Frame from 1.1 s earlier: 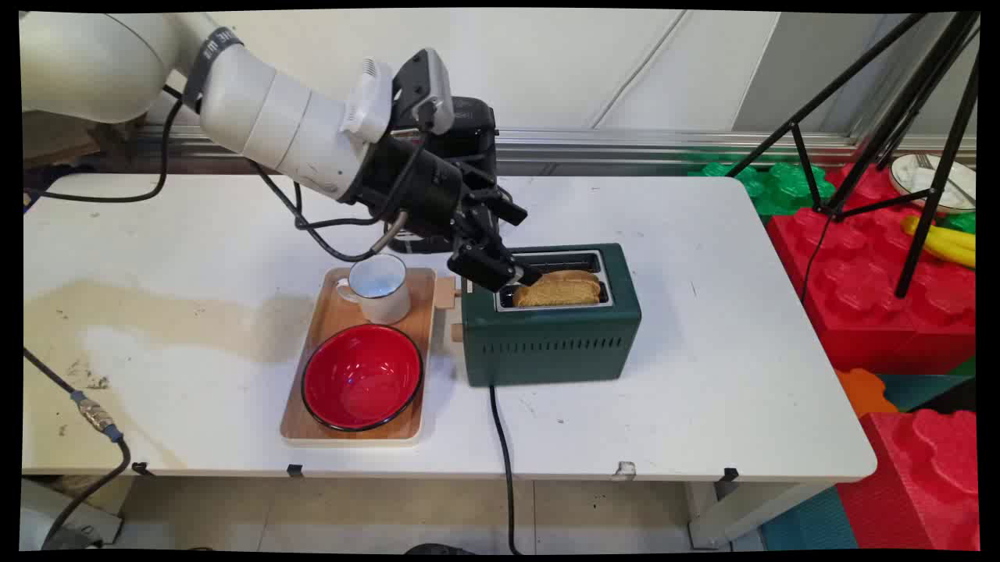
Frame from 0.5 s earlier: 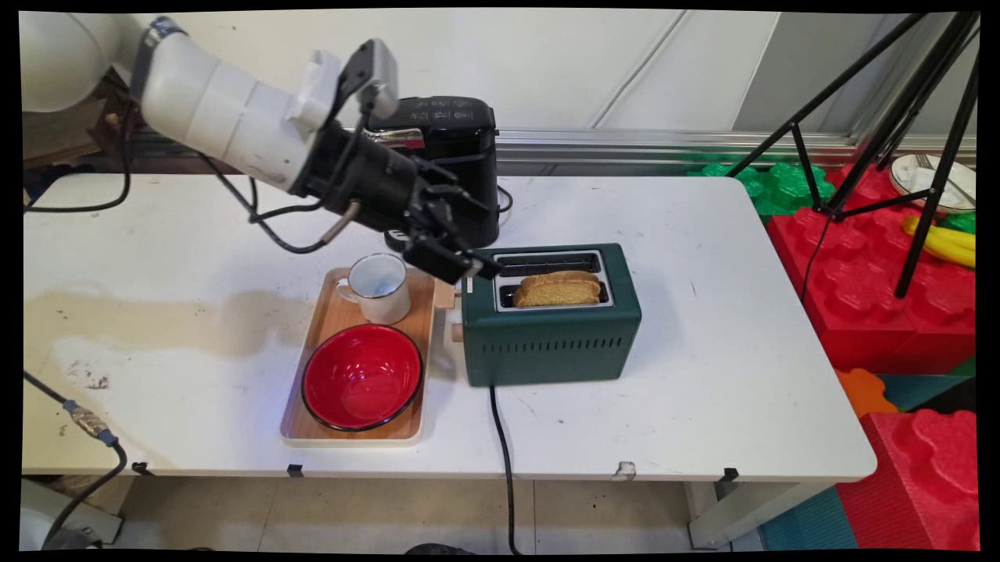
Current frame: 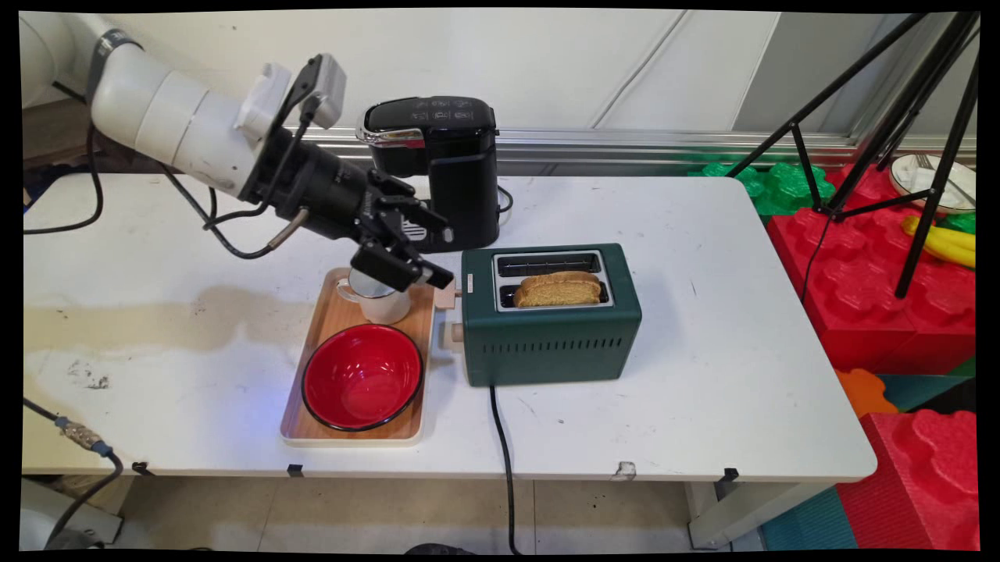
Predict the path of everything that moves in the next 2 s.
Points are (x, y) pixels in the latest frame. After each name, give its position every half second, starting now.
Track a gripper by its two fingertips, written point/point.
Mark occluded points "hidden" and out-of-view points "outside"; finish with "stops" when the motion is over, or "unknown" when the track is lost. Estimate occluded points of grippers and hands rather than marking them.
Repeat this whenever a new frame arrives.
black robot gripper: (450, 281)/(444, 226) (446, 276)/(444, 241) (442, 272)/(444, 256) (443, 276)/(446, 268) (448, 292)/(451, 284)

